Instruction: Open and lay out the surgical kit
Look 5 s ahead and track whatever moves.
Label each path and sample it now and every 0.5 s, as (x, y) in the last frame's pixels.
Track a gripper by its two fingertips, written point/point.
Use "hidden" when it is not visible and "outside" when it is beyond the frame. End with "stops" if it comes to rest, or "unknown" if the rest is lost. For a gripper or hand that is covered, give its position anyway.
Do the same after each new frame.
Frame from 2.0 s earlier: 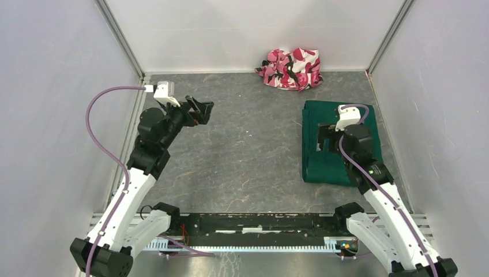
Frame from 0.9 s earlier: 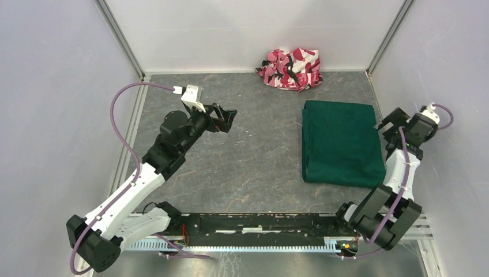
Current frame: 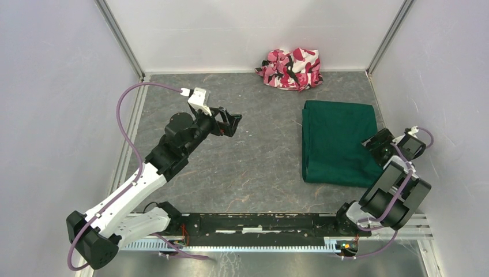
green surgical drape: (342, 143) (322, 139) (284, 131) (278, 130) (278, 130) (276, 126) (267, 117) (258, 111) (255, 110) stops
robot's left gripper: (221, 109)/(241, 115) (221, 109)/(241, 115) (220, 110)/(241, 115) (224, 120)/(244, 122) (232, 152)/(248, 146) (237, 146)/(244, 142) (227, 124)/(232, 120) (219, 121)/(224, 116) (215, 119)/(220, 115) (204, 123)/(217, 112) (232, 113)/(252, 114)
robot's right gripper: (362, 141)/(374, 155) (336, 138)/(348, 150) (273, 149)/(287, 157) (275, 154)/(294, 152) (320, 122)/(339, 126) (312, 128)/(322, 131) (299, 124)/(307, 126) (291, 121)/(298, 123) (287, 119)/(294, 121) (284, 119)/(297, 120) (306, 144)/(322, 143)

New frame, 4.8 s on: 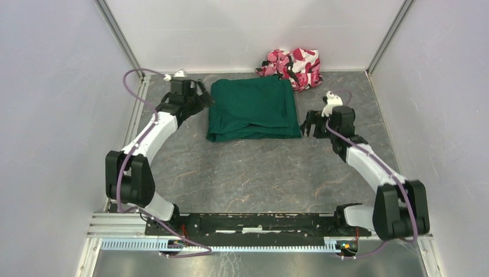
green surgical drape: (254, 109) (254, 109) (254, 109) (254, 109) (243, 103) (228, 108) (219, 116) (219, 116) (219, 116) (219, 116) (229, 116)
robot's left gripper: (198, 110)/(215, 101) (270, 118)/(285, 129) (280, 122)/(287, 130) (284, 123)/(286, 126) (259, 101)/(259, 101) (104, 117)/(119, 104) (147, 102)/(165, 91) (143, 99)/(162, 87) (144, 100)/(162, 87) stops
robot's right gripper: (300, 127)/(317, 126) (311, 143)/(328, 142) (317, 145)/(335, 144) (317, 146)/(335, 145) (317, 147)/(334, 146) (309, 151)/(325, 148) (279, 150)/(293, 143) (210, 129)/(224, 119) (208, 129)/(218, 122) (213, 125)/(213, 125) (302, 91)/(302, 91)

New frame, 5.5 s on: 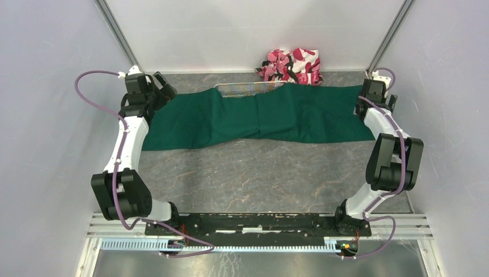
robot's left gripper: (159, 103)/(175, 90) (171, 102)/(187, 91) (184, 102)/(200, 93) (187, 103)/(203, 94) (187, 102)/(203, 94) (188, 102)/(204, 94) (188, 102)/(205, 94) (187, 102)/(203, 94) (187, 105)/(201, 96) (193, 102)/(203, 90) (199, 100)/(202, 95)
robot's right gripper: (366, 112)/(387, 117) (306, 111)/(322, 113) (293, 87)/(306, 93) (299, 75)/(312, 84) (298, 84)/(307, 89) (303, 86)/(303, 86) (310, 96)/(310, 96) (313, 132)/(313, 132) (312, 136)/(312, 136) (309, 140)/(309, 140) (309, 139)/(309, 139)

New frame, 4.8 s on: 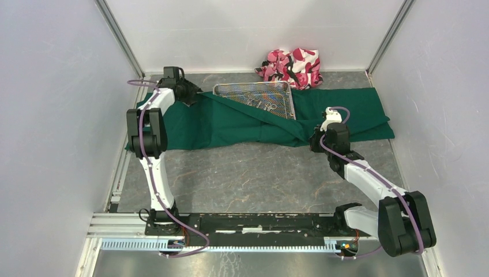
green surgical drape: (261, 119) (261, 120) (261, 127) (261, 138) (261, 138) (261, 138) (261, 138) (261, 138) (261, 139) (266, 142) (270, 144)
robot's left gripper: (198, 100)/(202, 91) (200, 95)/(200, 95) (181, 119)/(181, 119) (152, 159)/(162, 144) (166, 140)/(183, 127) (188, 133)/(207, 130) stops
robot's right gripper: (309, 139)/(309, 139) (308, 141)/(308, 141) (323, 156)/(323, 156) (338, 161)/(352, 164) (324, 154)/(345, 157) (349, 138)/(367, 146) (358, 123)/(372, 127) (362, 123)/(370, 125) (369, 127)/(369, 127) (406, 161)/(406, 161) (406, 184)/(413, 202)

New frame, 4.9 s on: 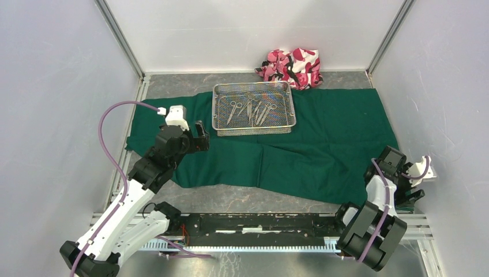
green surgical drape: (270, 144) (270, 144) (270, 144) (270, 144) (270, 144) (270, 144) (265, 149) (261, 152) stops
robot's left gripper: (186, 135)/(208, 134) (180, 140)/(202, 137) (165, 150)/(180, 146) (164, 153)/(175, 152) (165, 152)/(169, 152) (161, 153)/(161, 153) (102, 181)/(104, 171) (116, 172)/(124, 150) (173, 136)/(188, 123) (169, 114)/(182, 101) (161, 107)/(171, 93)
robot's right gripper: (408, 187)/(414, 205) (310, 141)/(329, 140) (286, 158)/(303, 148) (286, 156)/(302, 146) (285, 156)/(302, 146) (285, 156)/(302, 147) (283, 160)/(299, 150) (272, 179)/(285, 166) (259, 191)/(271, 180) (287, 154)/(307, 151) (323, 98)/(342, 102)

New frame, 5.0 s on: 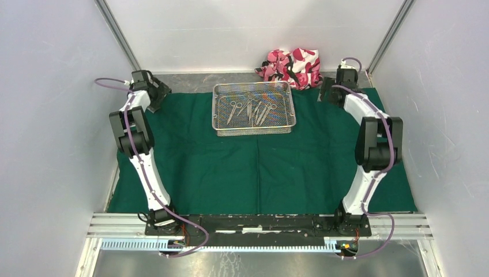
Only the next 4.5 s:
robot's left gripper: (160, 107)/(171, 93) (159, 96)/(168, 83) (160, 99)/(170, 85) (182, 109)/(194, 96) (177, 146)/(191, 133) (167, 158)/(181, 144) (181, 168)/(195, 154) (179, 175)/(190, 158) (177, 145)/(190, 132) (196, 144)/(212, 139)
robot's right gripper: (324, 98)/(343, 102) (334, 97)/(352, 99) (345, 92)/(363, 97) (323, 95)/(341, 98) (321, 121)/(340, 123) (321, 121)/(341, 122) (284, 158)/(303, 152) (292, 179)/(312, 175) (311, 155)/(333, 156) (350, 159)/(370, 170)

